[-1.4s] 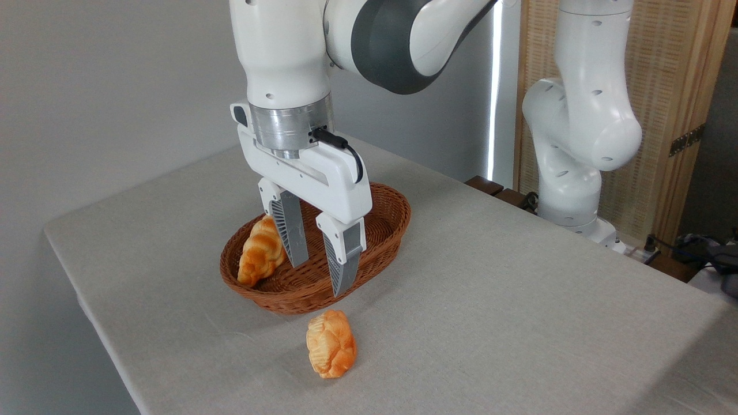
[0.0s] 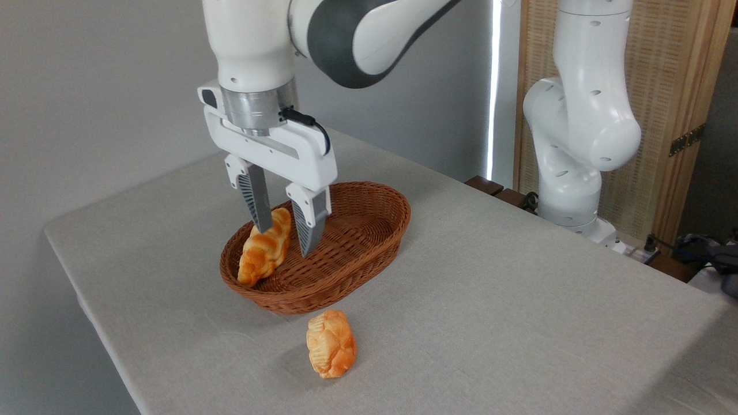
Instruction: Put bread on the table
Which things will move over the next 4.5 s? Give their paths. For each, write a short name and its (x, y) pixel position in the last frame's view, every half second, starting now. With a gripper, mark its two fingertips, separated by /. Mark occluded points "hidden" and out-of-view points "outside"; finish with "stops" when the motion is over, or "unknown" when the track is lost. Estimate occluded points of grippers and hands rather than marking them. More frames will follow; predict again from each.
long croissant-shaped bread: (264, 247) (264, 247) (266, 247) (270, 246) (275, 246) (274, 244) (279, 232) (325, 226) (384, 256) (397, 322)
small round bread bun: (331, 344) (331, 344) (331, 344) (331, 344) (331, 344) (331, 344) (331, 344) (331, 344) (331, 344) (301, 356)
robot gripper: (263, 233)/(306, 257) (251, 239)/(293, 256) (245, 243)/(285, 256) (250, 245)/(282, 256) (254, 247)/(279, 256) (254, 244)/(273, 252) (260, 229)/(276, 238) (303, 223)/(319, 233) (359, 256)/(374, 268) (363, 262)/(395, 289)

